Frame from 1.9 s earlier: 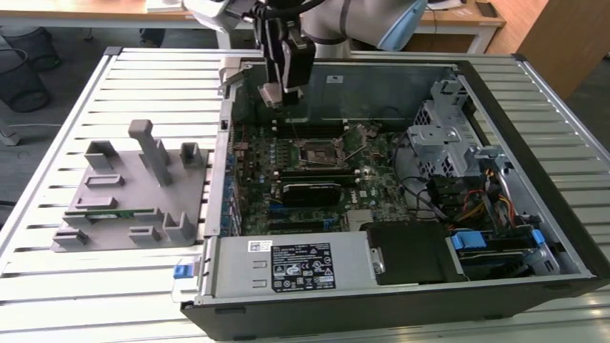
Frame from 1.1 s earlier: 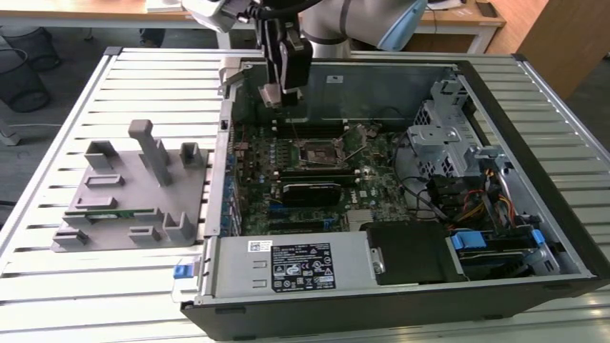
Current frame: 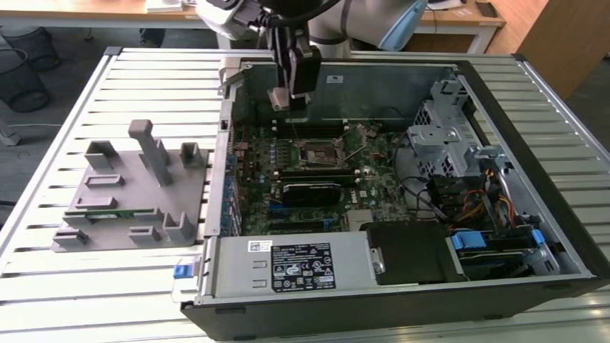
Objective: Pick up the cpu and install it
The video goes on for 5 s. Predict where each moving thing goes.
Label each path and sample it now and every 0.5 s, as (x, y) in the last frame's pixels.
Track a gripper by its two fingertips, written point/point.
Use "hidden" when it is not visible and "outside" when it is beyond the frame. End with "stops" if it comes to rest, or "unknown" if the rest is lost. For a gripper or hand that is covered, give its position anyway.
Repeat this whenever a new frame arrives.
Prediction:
square silver CPU chip: (290, 97) (293, 99) (297, 101) (302, 102) (307, 103) (313, 104) (316, 107) (320, 110) (322, 113) stops
gripper: (297, 113)/(288, 93) (296, 116)/(289, 95) (306, 116)/(298, 96) (312, 117)/(304, 98) (312, 120)/(305, 101) (318, 120)/(311, 101) (324, 121)/(316, 103) (327, 125)/(320, 106) (328, 129)/(322, 110) stops

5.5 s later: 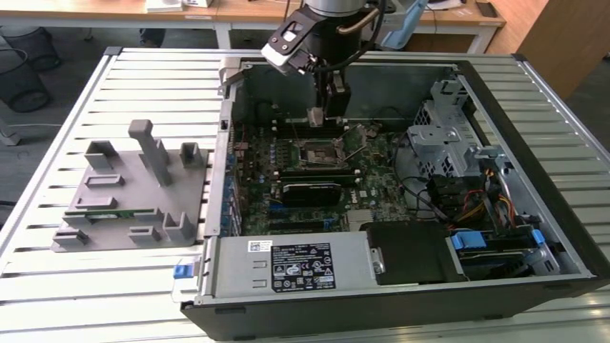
square silver CPU chip: (323, 116) (323, 119) (323, 123) (323, 126) (323, 128) (323, 129) (323, 130) (323, 131) stops
gripper: (328, 131)/(323, 113) (328, 132)/(323, 114) (328, 134)/(323, 117) (327, 142)/(322, 125) (327, 142)/(322, 125) (327, 143)/(322, 126) (327, 144)/(322, 127) (326, 146)/(322, 128) stops

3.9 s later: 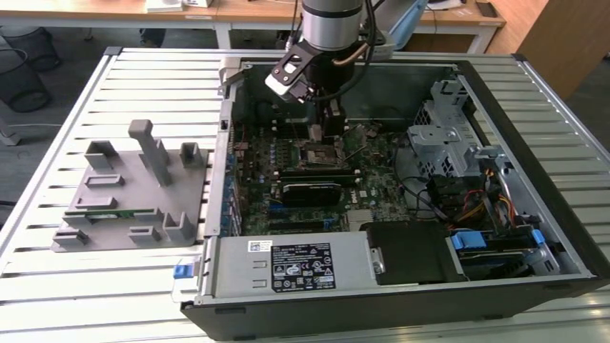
square silver CPU chip: (322, 132) (322, 134) (322, 135) (321, 136) (321, 138) (321, 139) (321, 141) (321, 142) stops
gripper: (326, 146)/(322, 129) (326, 147)/(321, 130) (326, 149)/(321, 132) (325, 150)/(321, 133) (325, 150)/(320, 133) (324, 152)/(320, 135) (324, 153)/(320, 136) (324, 154)/(320, 138) stops

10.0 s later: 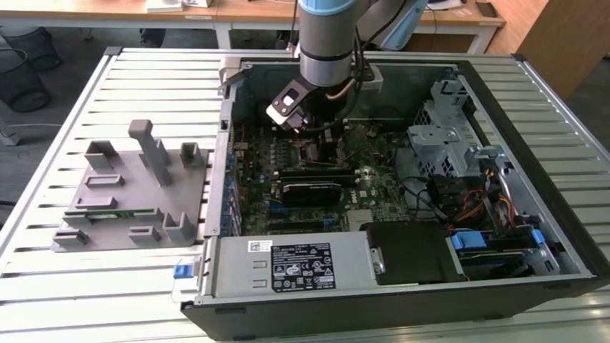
gripper: (322, 165)/(319, 148) (322, 165)/(319, 148) (322, 165)/(319, 148) (322, 166)/(318, 146) (322, 165)/(318, 145) (322, 159)/(319, 143) (322, 152)/(321, 145) (321, 147)/(321, 147) stops

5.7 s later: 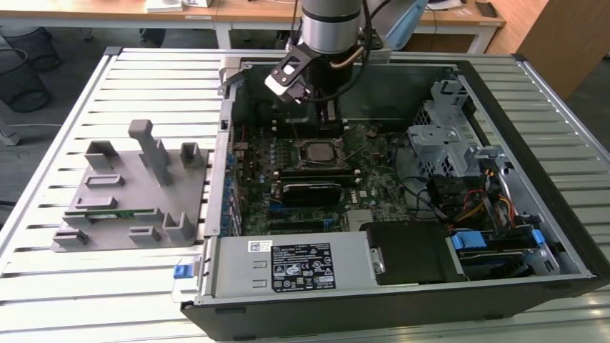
gripper: (323, 138)/(323, 138) (323, 133)/(323, 133) (323, 133)/(323, 132) (324, 138)/(324, 138) (330, 138)/(330, 138) (340, 138)/(340, 138) (346, 137)/(345, 137) (348, 136)/(348, 135) (350, 135)/(350, 135) (354, 132)/(353, 132) (358, 131)/(358, 131)

